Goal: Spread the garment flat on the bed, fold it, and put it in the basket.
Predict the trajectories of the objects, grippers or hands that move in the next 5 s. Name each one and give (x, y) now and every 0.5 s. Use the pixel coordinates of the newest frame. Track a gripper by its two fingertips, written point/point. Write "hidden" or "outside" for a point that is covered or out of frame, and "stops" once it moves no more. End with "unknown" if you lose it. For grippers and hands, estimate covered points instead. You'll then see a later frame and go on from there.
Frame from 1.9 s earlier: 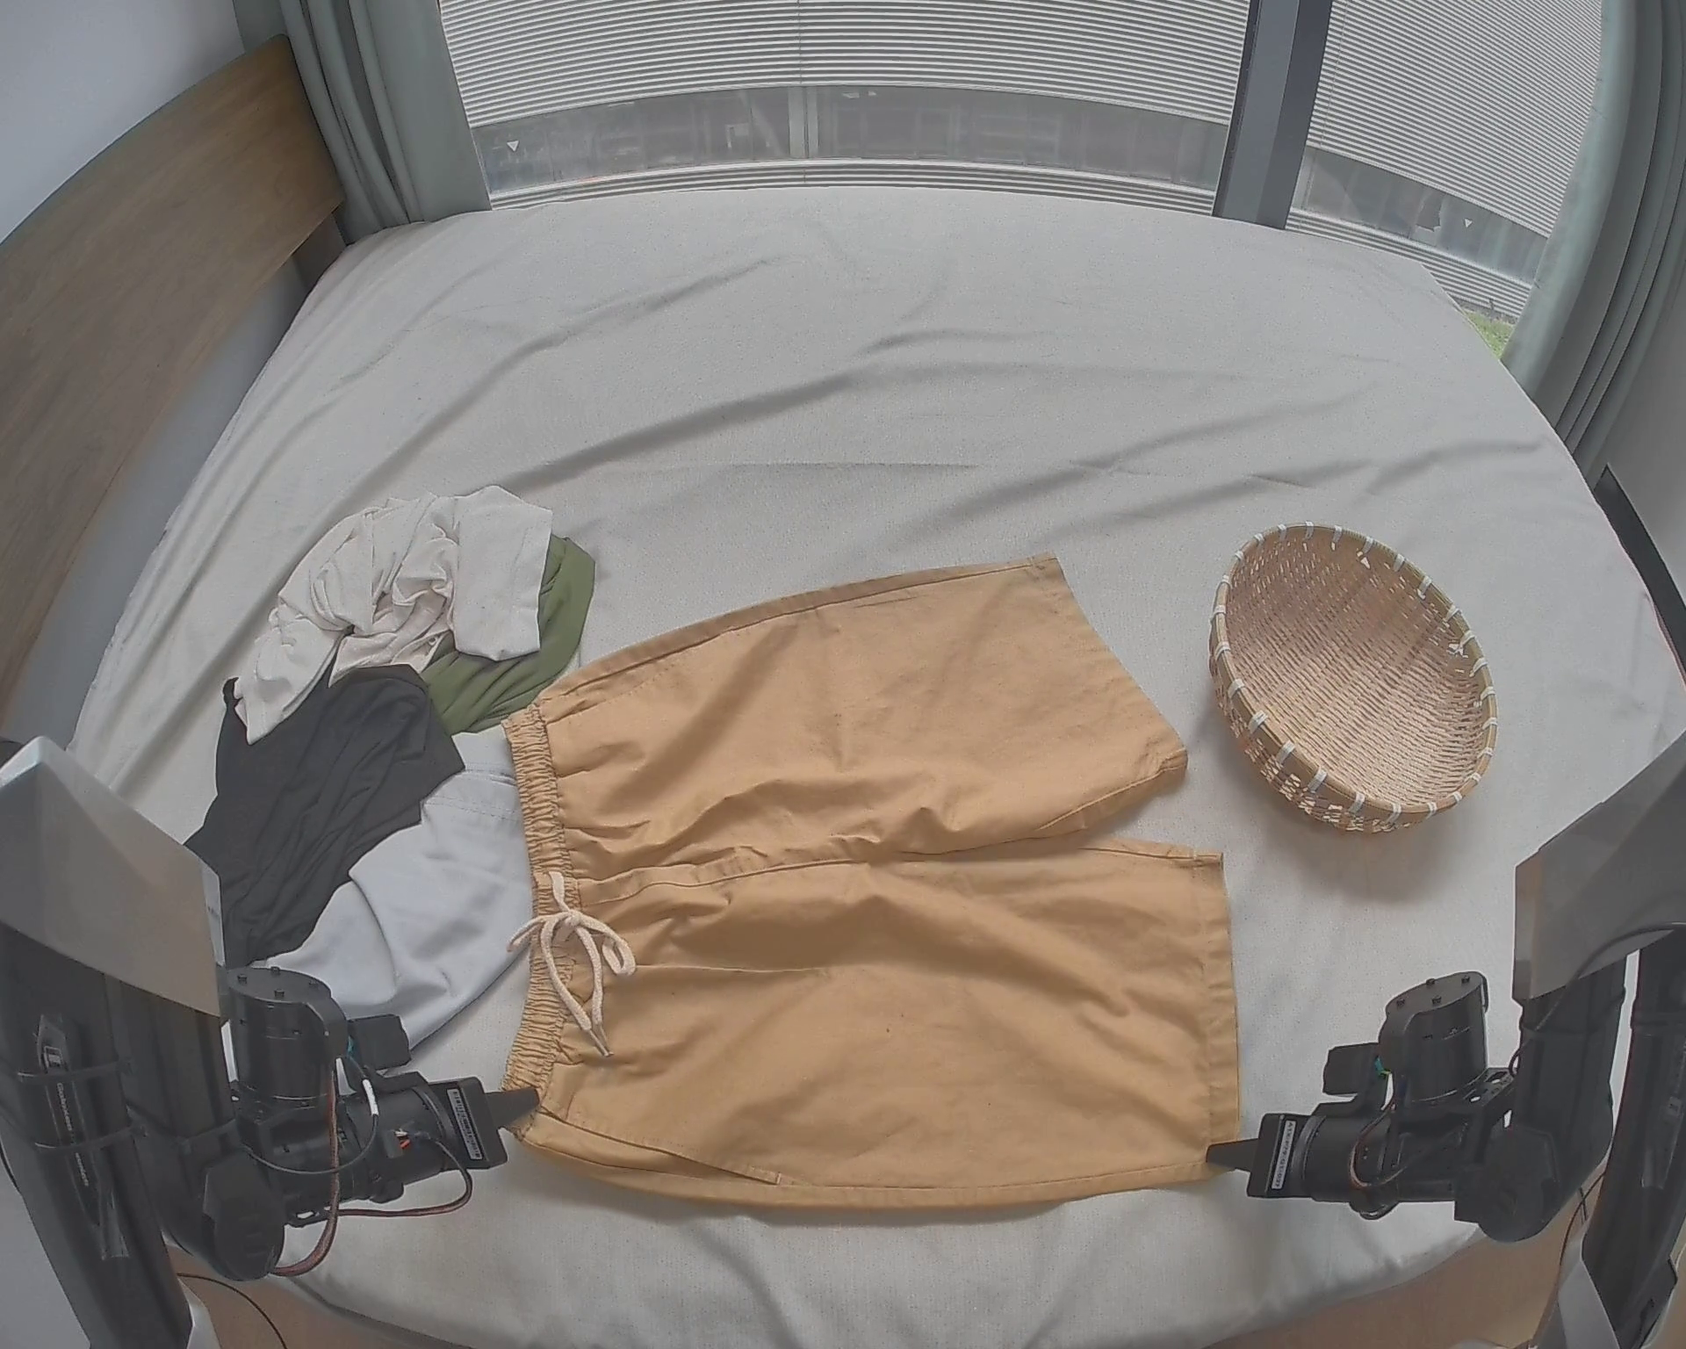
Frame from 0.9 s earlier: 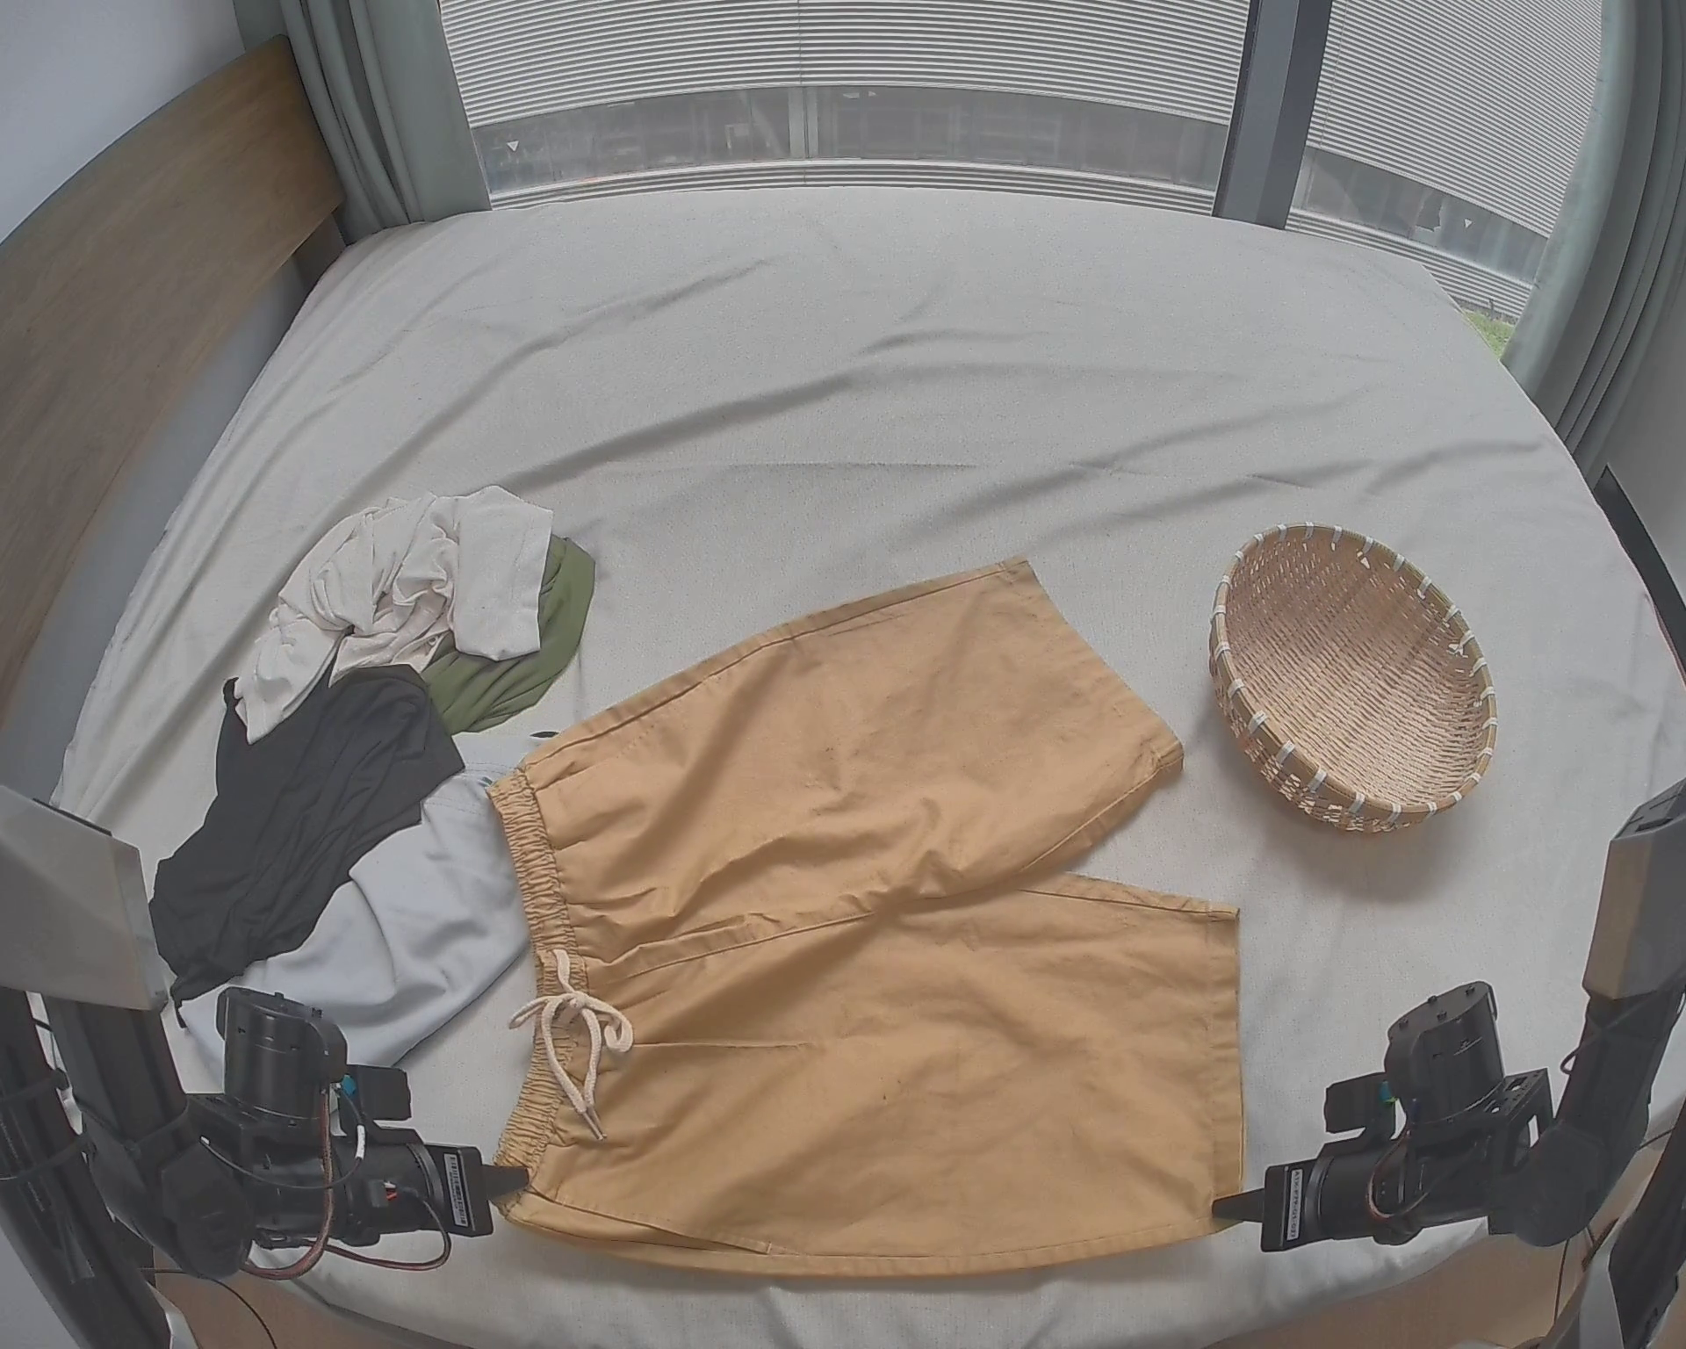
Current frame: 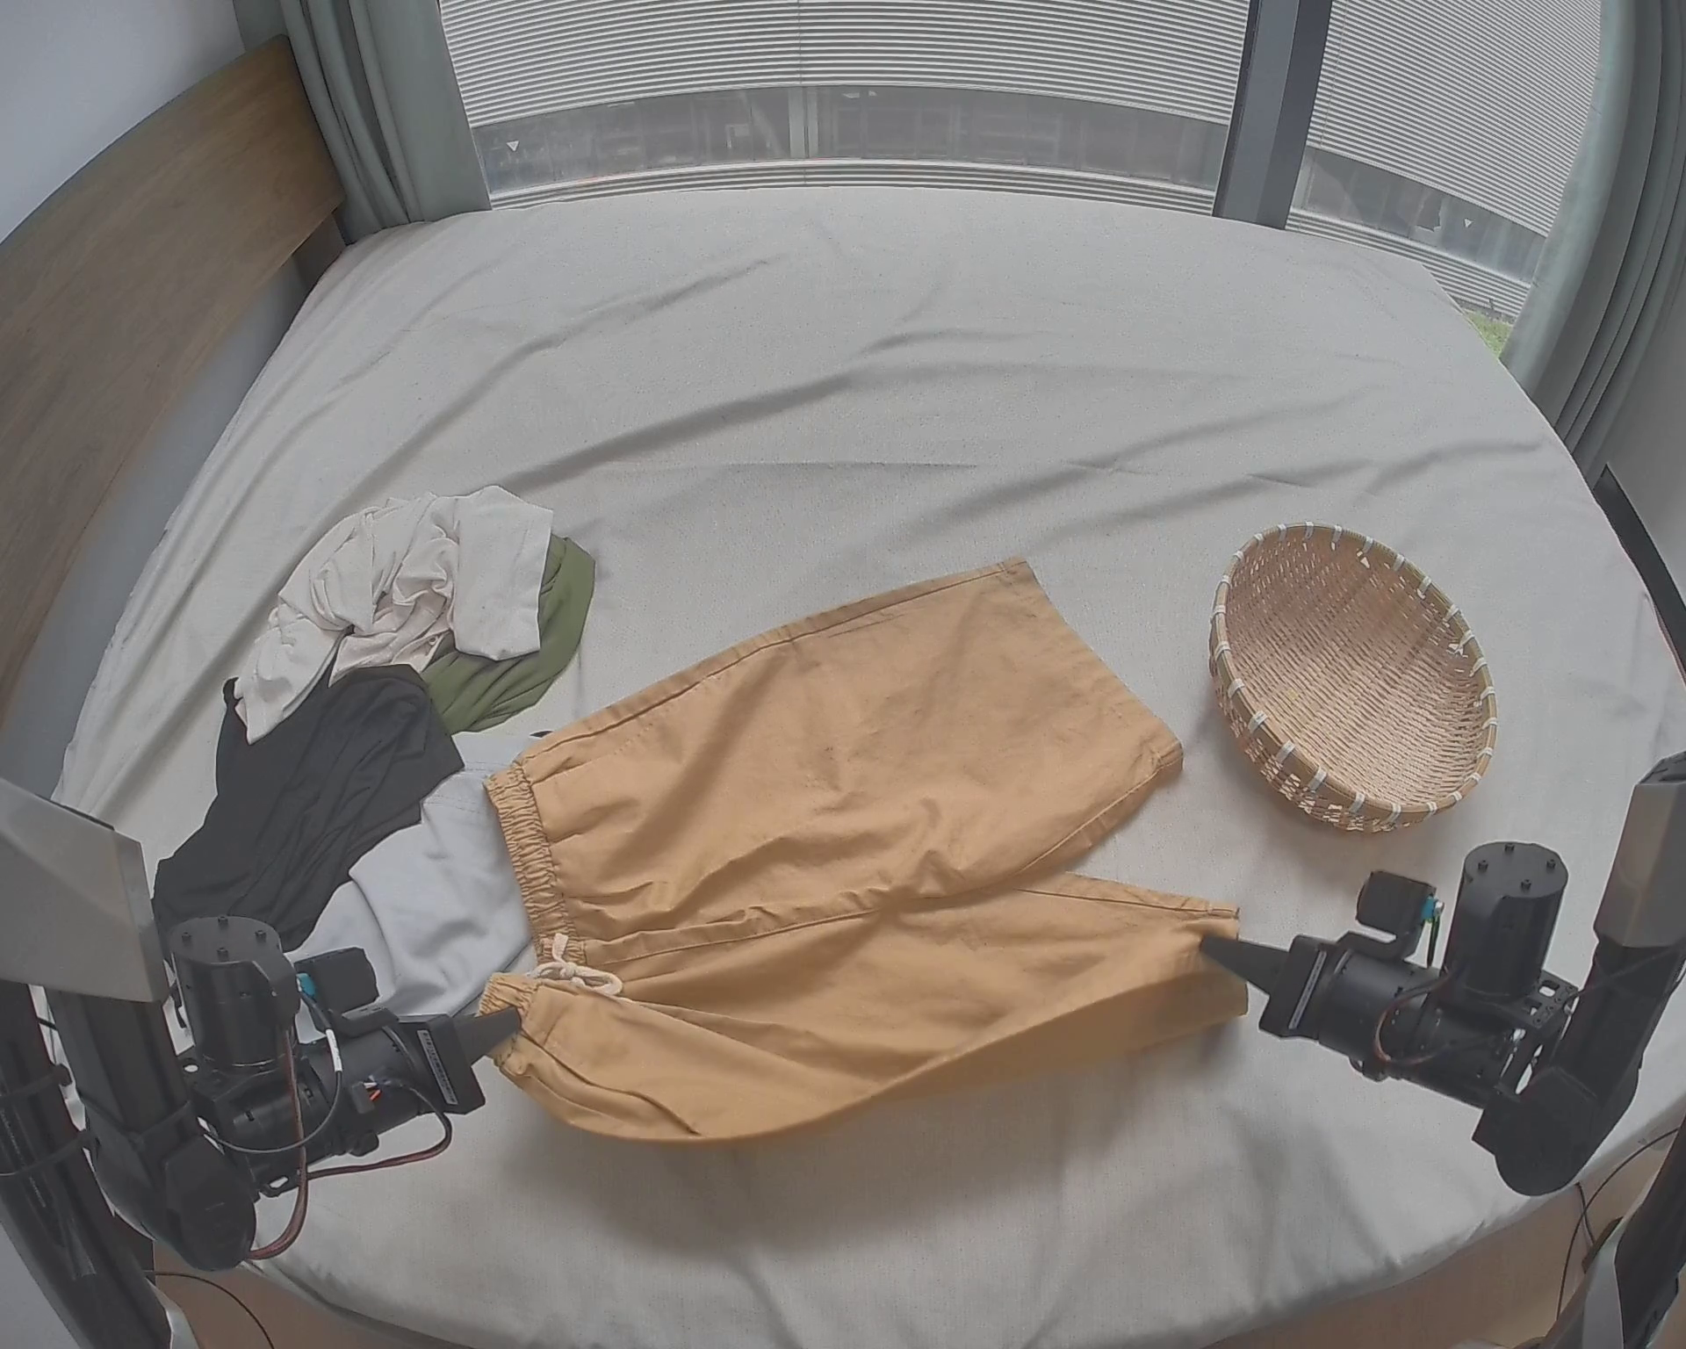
tan drawstring shorts: (859, 877) (871, 838) (878, 802) (867, 780) (856, 759) (849, 757) (840, 757) (827, 764) stops
robot's left gripper: (505, 1010)/(513, 1010) (505, 928)/(512, 925) (476, 874)/(482, 870) (457, 853)/(463, 849) (444, 810)/(450, 805) (454, 800)/(459, 794) (455, 786)/(460, 780) (417, 817)/(478, 746) (448, 855)/(511, 791) (466, 882)/(540, 838) (470, 878)/(545, 835)
robot's right gripper: (1212, 915)/(1216, 915) (1218, 791)/(1222, 793) (1216, 657)/(1220, 660) (1214, 583)/(1218, 586) (1190, 531)/(1194, 535) (1160, 543)/(1164, 546) (1133, 534)/(1138, 537) (1092, 505)/(1166, 564) (1114, 661)/(1187, 722) (1108, 752)/(1181, 812) (1054, 717)/(1126, 780)

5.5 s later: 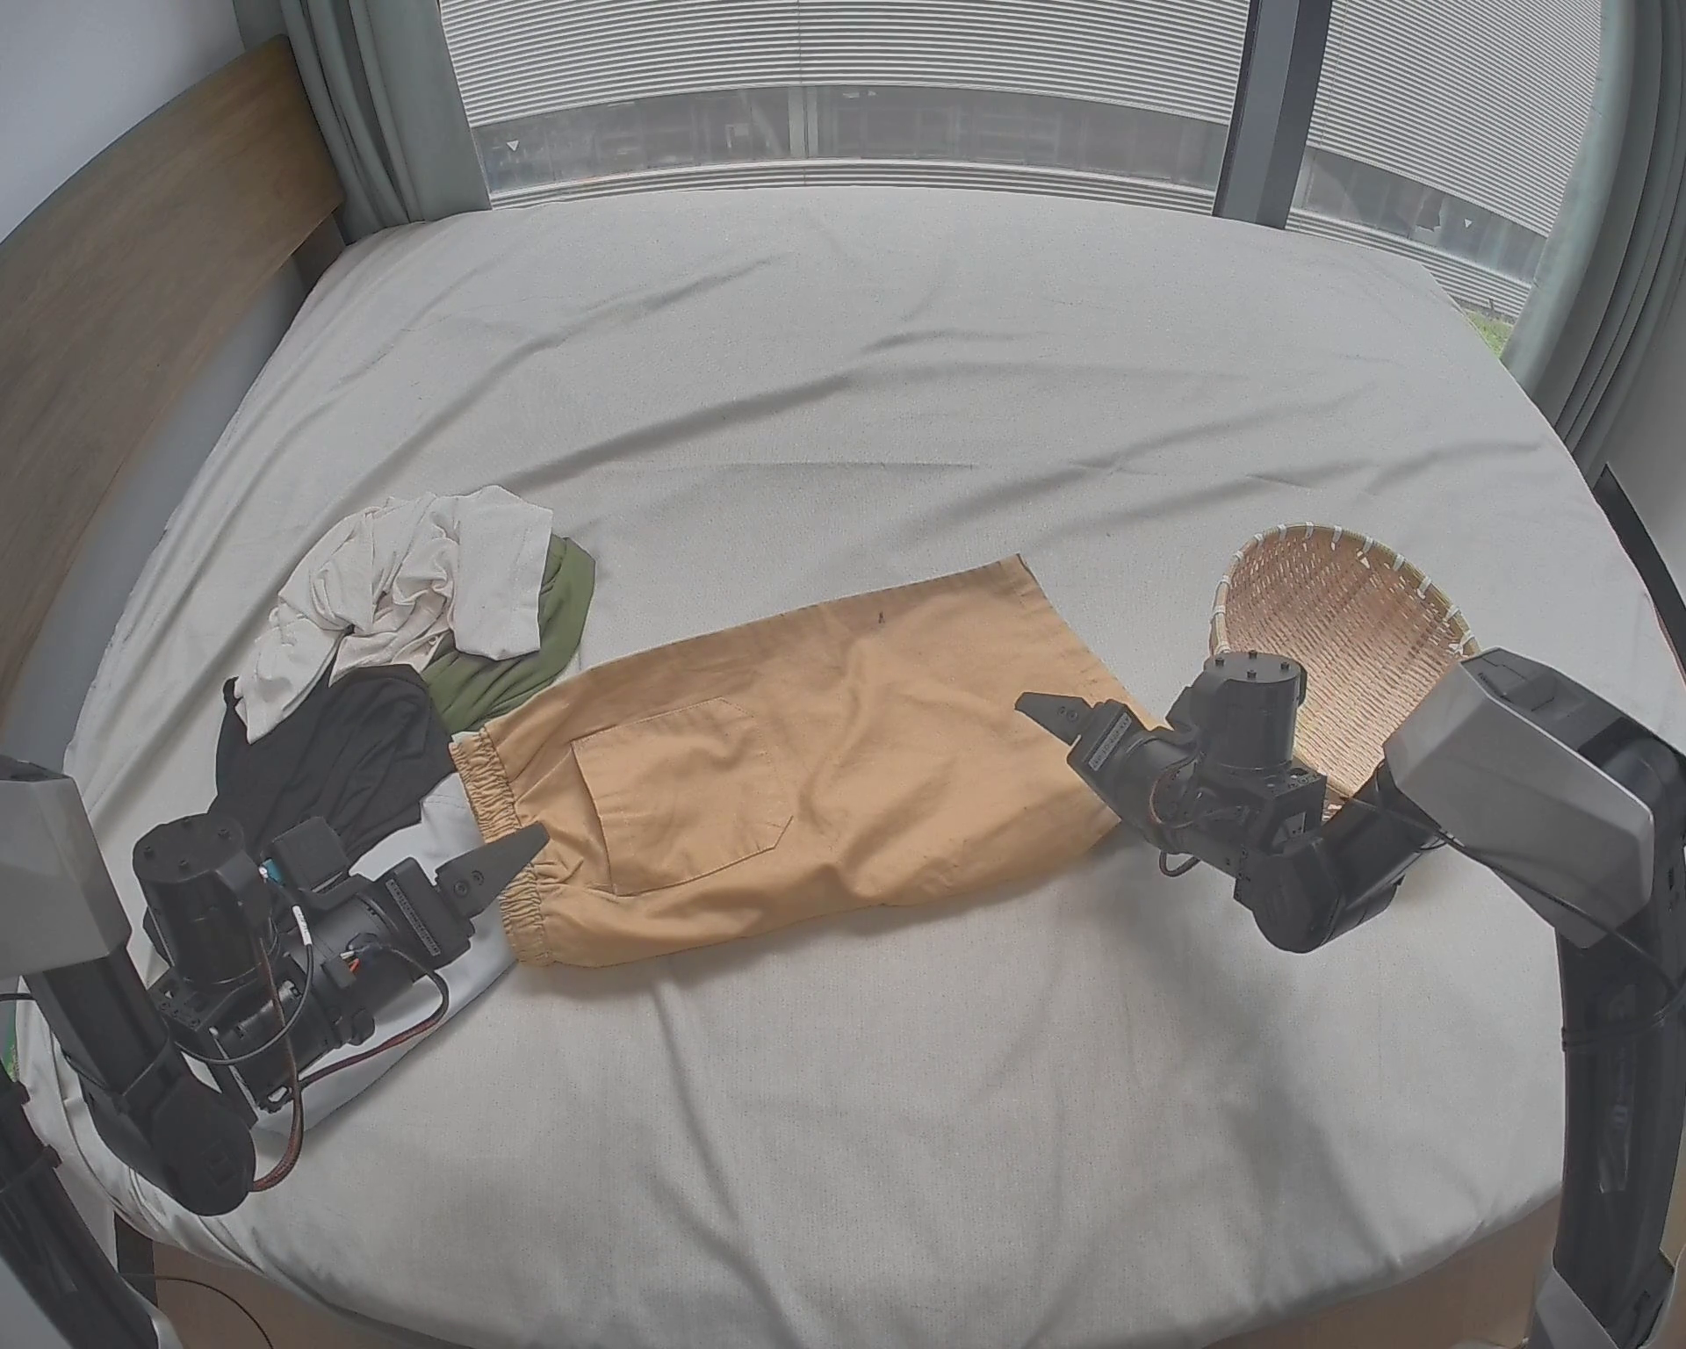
tan drawstring shorts: (827, 764) (833, 769) (871, 797) (923, 834) (925, 835) (916, 837) (904, 839) (893, 840) (796, 856) (736, 864) (783, 861)
robot's left gripper: (466, 878)/(540, 833) (462, 896)/(537, 850) (456, 913)/(530, 865) (513, 938)/(591, 896) (556, 937)/(635, 898) (594, 903)/(671, 866) (650, 884)/(678, 869) (602, 869)/(611, 862) (458, 869)/(466, 861) (436, 860)/(444, 852) (588, 811)/(598, 804)
robot's right gripper: (1027, 696)/(1092, 763) (1078, 755)/(1081, 759) (1126, 803)/(1130, 807) (1187, 835)/(1193, 839) (1138, 825)/(1215, 874) (1136, 816)/(1214, 865) (1157, 838)/(1233, 886) (1167, 846)/(1242, 891) (1148, 822)/(1223, 868) (1139, 824)/(1214, 870) (1121, 824)/(1197, 868)

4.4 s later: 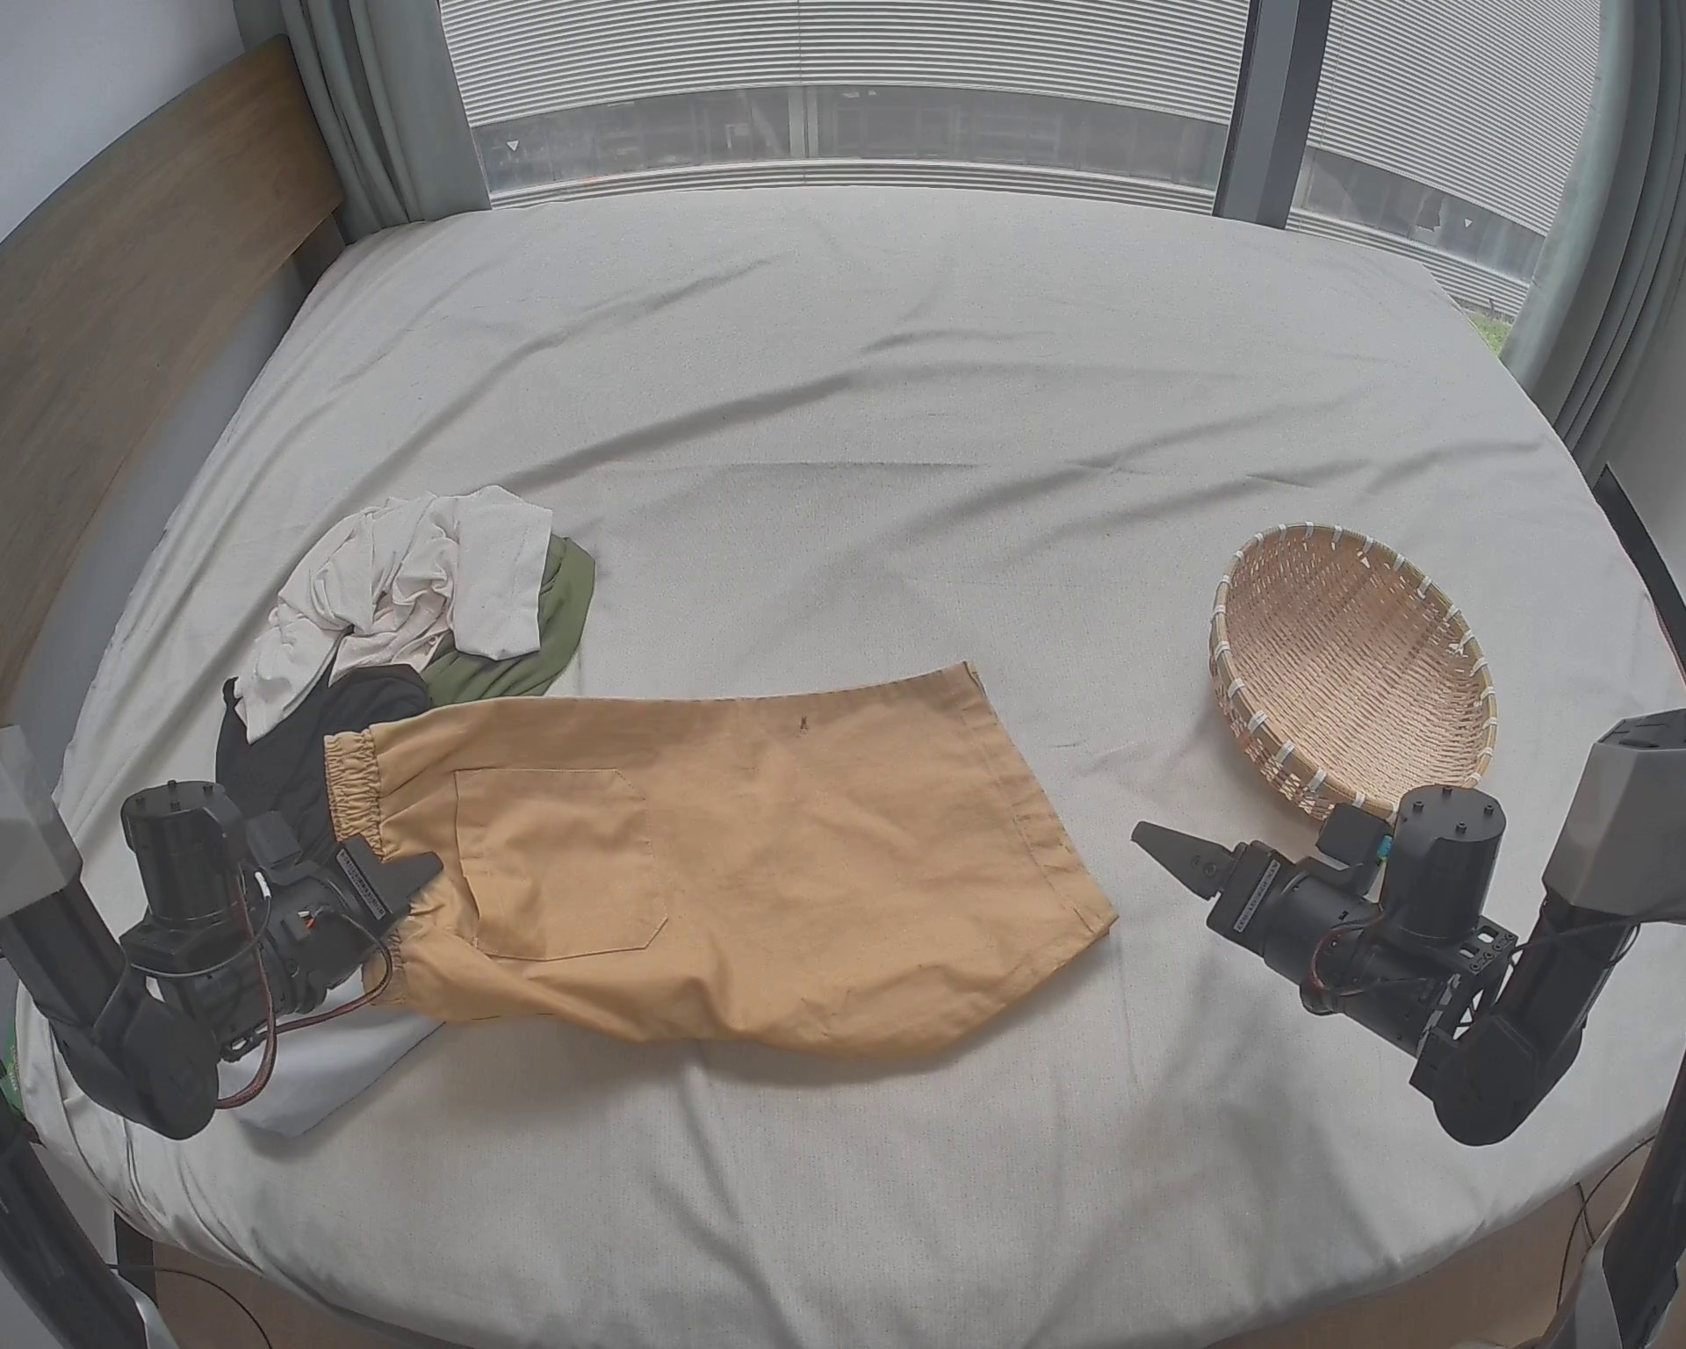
tan drawstring shorts: (727, 864) (769, 864) (840, 848) (889, 851) (899, 856) (900, 863) (901, 867) (901, 867) (898, 862) (898, 840) (945, 795)
robot's left gripper: (427, 866)/(435, 858) (550, 826)/(559, 819) (743, 748)/(755, 741) (897, 749)/(910, 743) (882, 779)/(962, 746) (820, 822)/(931, 777) (659, 848)/(765, 803) (545, 859)/(639, 808) (491, 888)/(581, 846) (469, 887)/(559, 850) (468, 885)/(558, 849)
robot's right gripper: (1143, 822)/(1218, 869) (1125, 823)/(1201, 868) (1107, 835)/(1182, 877) (1107, 832)/(1181, 875) (1112, 832)/(1185, 876) (1097, 864)/(1169, 911) (1059, 880)/(1132, 926) (995, 874)/(1072, 918) (1014, 880)/(1025, 887) (984, 802)/(997, 809) (1005, 686)/(1018, 695)

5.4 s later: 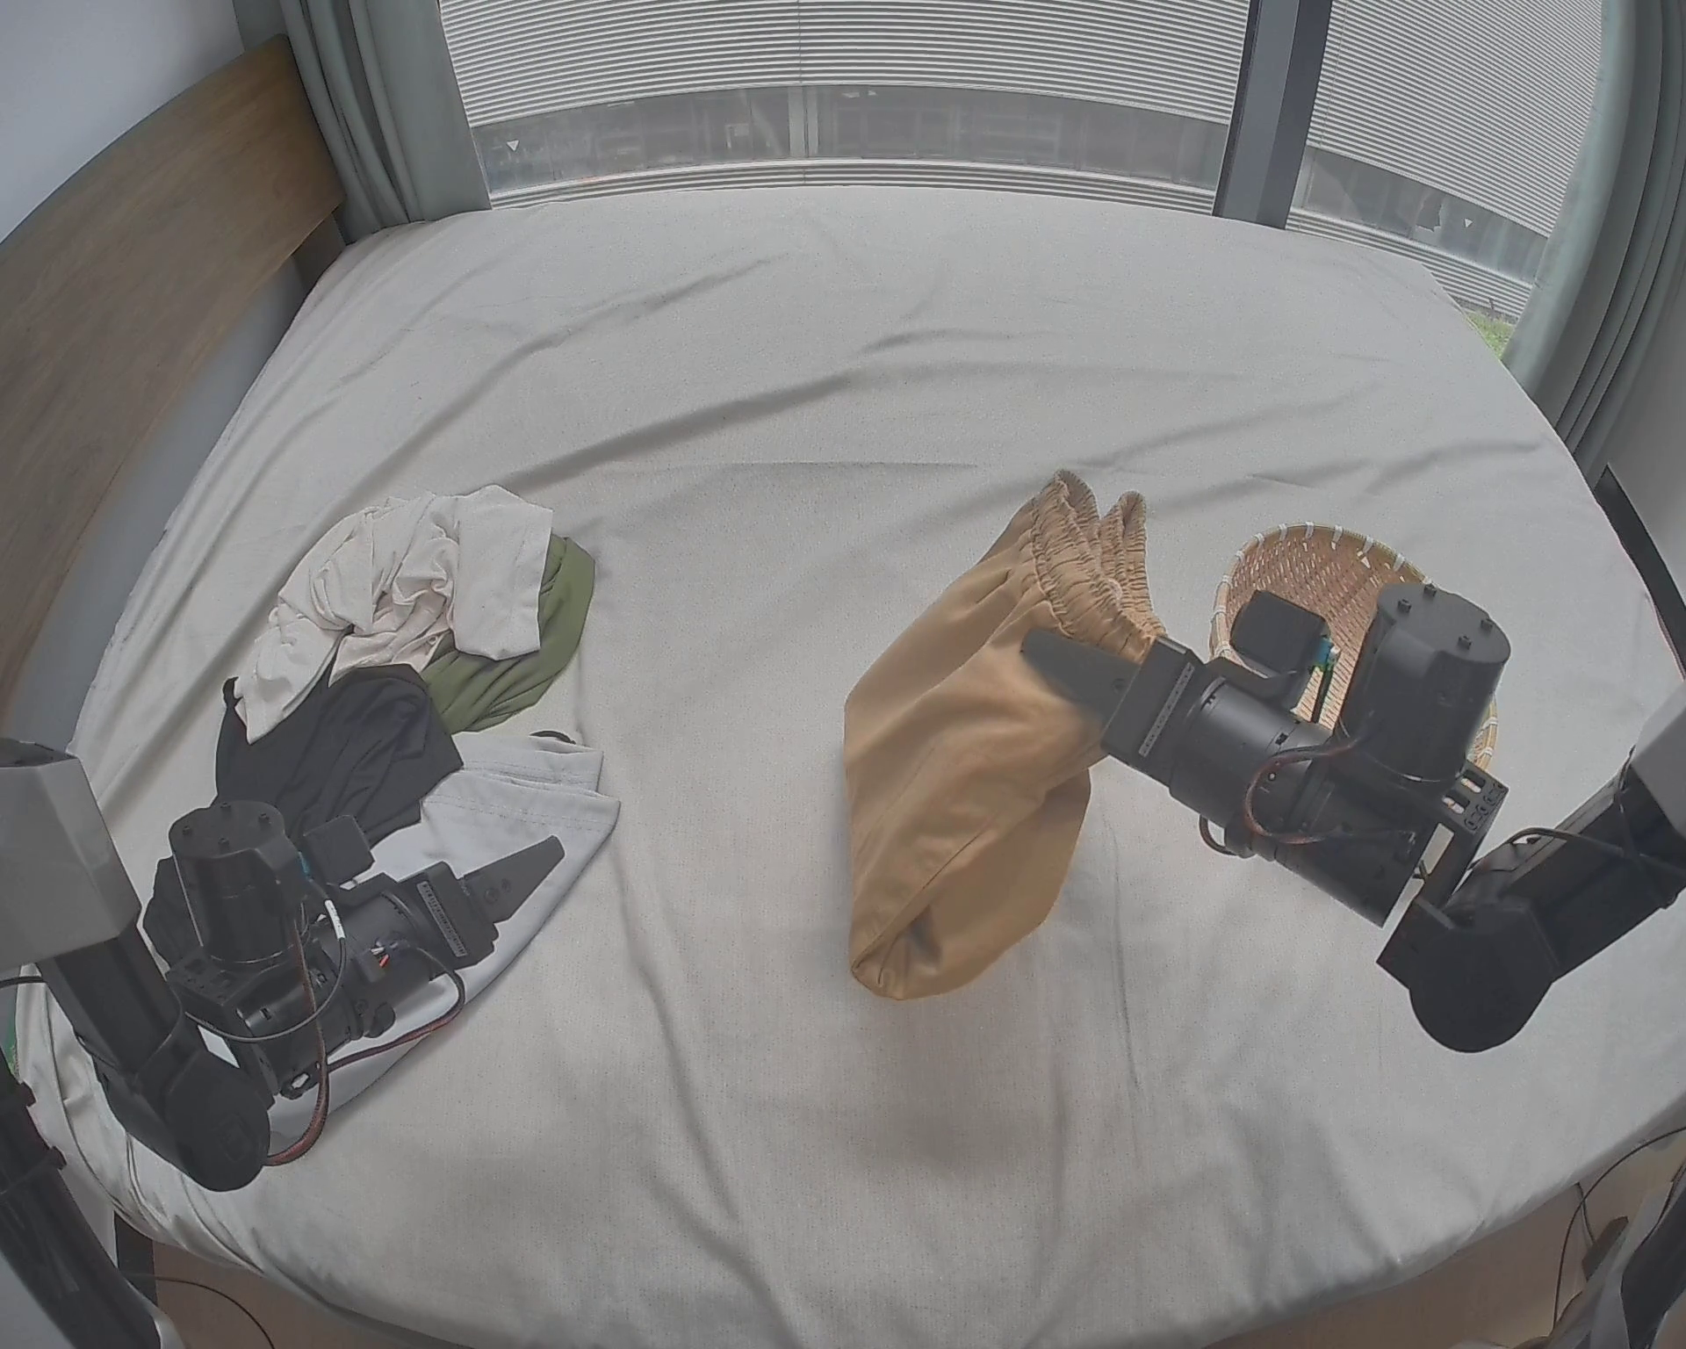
tan drawstring shorts: (993, 738) (1059, 656) (1164, 585) (1330, 540) (1338, 635) (1349, 663) stops
robot's left gripper: (466, 882)/(556, 848) (467, 885)/(556, 851) (468, 891)/(558, 858) (474, 892)/(562, 861) (485, 902)/(575, 873) (512, 866)/(602, 843) (380, 889)/(478, 924) (227, 1021)/(321, 1084) (114, 1121)/(223, 1194) (75, 1129)/(193, 1195) (72, 1127)/(190, 1194)
robot's right gripper: (1040, 624)/(1053, 634) (1128, 523)/(1141, 534) (1249, 451)/(1262, 462) (1411, 433)/(1422, 445) (1406, 498)/(1476, 560) (1339, 626)/(1420, 662) (1456, 860)/(1517, 830) (1580, 1062)/(1647, 1009) (1585, 1122)/(1672, 1058) (1589, 1126)/(1678, 1063) (1600, 1115)/(1684, 1062)

